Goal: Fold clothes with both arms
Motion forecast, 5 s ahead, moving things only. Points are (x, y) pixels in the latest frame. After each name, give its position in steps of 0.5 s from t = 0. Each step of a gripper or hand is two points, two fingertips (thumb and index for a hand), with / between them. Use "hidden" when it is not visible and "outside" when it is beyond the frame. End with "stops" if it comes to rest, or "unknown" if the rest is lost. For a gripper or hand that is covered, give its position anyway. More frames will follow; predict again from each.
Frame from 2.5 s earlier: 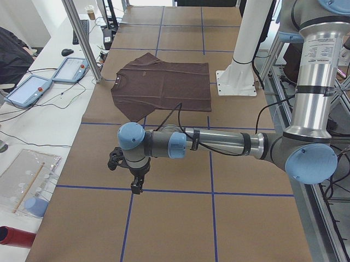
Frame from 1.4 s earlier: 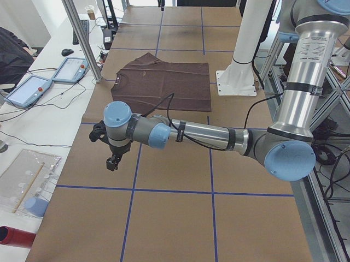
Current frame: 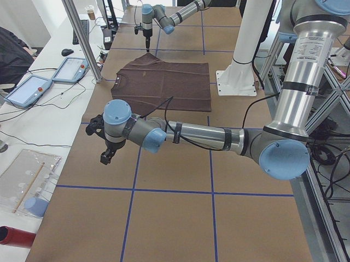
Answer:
robot's left gripper: (108, 161)/(121, 146) (108, 161)/(120, 145) (108, 161)/(120, 145) (108, 160)/(120, 145) (107, 159)/(120, 144) (106, 159)/(119, 143) (106, 157)/(119, 142) (106, 156)/(119, 141) (104, 152)/(116, 137) (106, 128)/(114, 114) (121, 118)/(123, 105)
robot's right gripper: (149, 52)/(149, 47) (149, 55)/(150, 50) (149, 56)/(149, 51) (149, 57)/(149, 52) (148, 56)/(149, 54) (146, 54)/(146, 54) (141, 60)/(141, 60) (141, 69)/(141, 69) (142, 71)/(141, 69) (142, 59)/(143, 53) (146, 39)/(147, 34)

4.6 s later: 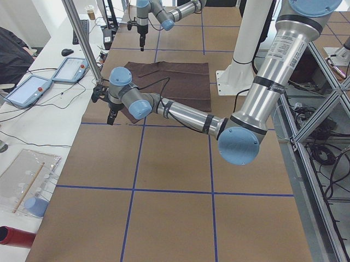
robot's left gripper: (111, 124)/(117, 110) (125, 118)/(126, 106) (130, 124)/(129, 112) (133, 124)/(132, 113) (135, 124)/(134, 113) (135, 124)/(134, 116) (134, 122)/(134, 117) (134, 114)/(134, 114) (130, 92)/(130, 91) (132, 88)/(132, 87) (136, 90)/(134, 82)
robot's right gripper: (143, 52)/(144, 46) (148, 37)/(149, 32) (150, 37)/(150, 32) (150, 37)/(150, 32) (150, 37)/(150, 32) (150, 38)/(150, 32) (150, 38)/(150, 32) (150, 38)/(151, 32) (151, 38)/(151, 32) stops

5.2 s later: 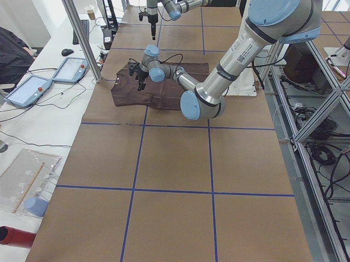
robot's left gripper: (139, 91)/(137, 80) (149, 95)/(149, 85) (155, 99)/(156, 88) (156, 100)/(156, 88) (156, 100)/(156, 88) (156, 99)/(156, 88) (156, 99)/(156, 88) (163, 104)/(161, 92) (193, 108)/(188, 97) (207, 111)/(201, 101) (210, 112)/(204, 104)
robot's right gripper: (155, 41)/(155, 36) (173, 49)/(174, 44) (196, 61)/(197, 55) (204, 65)/(205, 59) (206, 66)/(207, 60) (207, 66)/(207, 63) (207, 65)/(207, 65) (207, 63)/(207, 63) stops

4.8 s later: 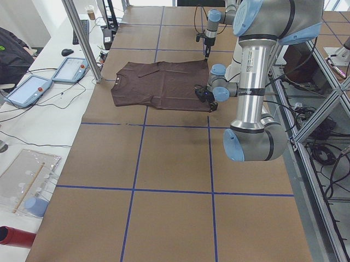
brown T-shirt: (162, 85) (162, 85) (162, 85) (163, 85) (163, 85) (167, 83) (180, 83) (176, 85) (173, 86) (169, 87) (167, 88)
robot's left gripper: (210, 112)/(204, 103) (210, 113)/(205, 105) (210, 113)/(205, 107) (209, 111)/(208, 110) (209, 109)/(209, 109) (214, 97)/(214, 97) (230, 84)/(230, 84) (230, 81)/(230, 81) (213, 83)/(213, 83) (186, 89)/(186, 89) (164, 95)/(164, 95)
robot's right gripper: (206, 62)/(206, 62) (205, 61)/(205, 61) (205, 61)/(205, 61) (204, 60)/(204, 60) (204, 60)/(204, 59) (206, 54)/(206, 54) (217, 47)/(217, 47) (213, 47)/(213, 47) (193, 46)/(193, 46) (176, 47)/(176, 47) (162, 51)/(163, 51)

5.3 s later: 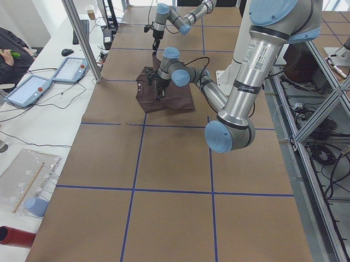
robot's left gripper: (158, 100)/(157, 99) (150, 105)/(150, 105) (148, 105)/(148, 105) (147, 108)/(147, 108) (146, 106)/(146, 106) (146, 106)/(146, 105) (148, 107)/(145, 97) (148, 106)/(145, 95) (148, 103)/(145, 93) stops
robot's right gripper: (155, 55)/(155, 55) (148, 55)/(148, 55) (145, 57)/(146, 57) (144, 58)/(144, 58) (143, 58)/(143, 58) (143, 59)/(144, 58) (148, 58)/(151, 54) (166, 59)/(168, 55) (174, 64)/(175, 59) (177, 66)/(178, 62) (178, 65)/(178, 64)

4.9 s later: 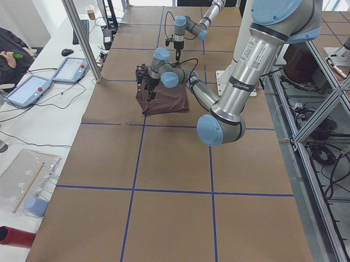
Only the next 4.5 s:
brown T-shirt: (162, 89) (165, 86) (171, 80) (182, 73) (185, 73) stops
human hand on the left: (13, 53)/(16, 65) (13, 53)/(16, 65) (12, 53)/(16, 65) (13, 53)/(16, 65) (18, 55)/(17, 65) (20, 56)/(19, 64) (22, 57)/(22, 64) (23, 58)/(26, 64) stops
robot's left gripper: (148, 101)/(146, 90) (148, 100)/(146, 89) (148, 98)/(146, 88) (149, 97)/(147, 86) (161, 93)/(157, 82) (189, 93)/(182, 85) (198, 94)/(191, 86) (201, 94)/(193, 87) (201, 97)/(194, 90) (201, 97)/(195, 92)
robot's right gripper: (178, 65)/(178, 64) (179, 64)/(179, 64) (190, 57)/(190, 57) (208, 52)/(208, 52) (211, 52)/(210, 49) (195, 45)/(194, 43) (190, 43)/(190, 41) stops

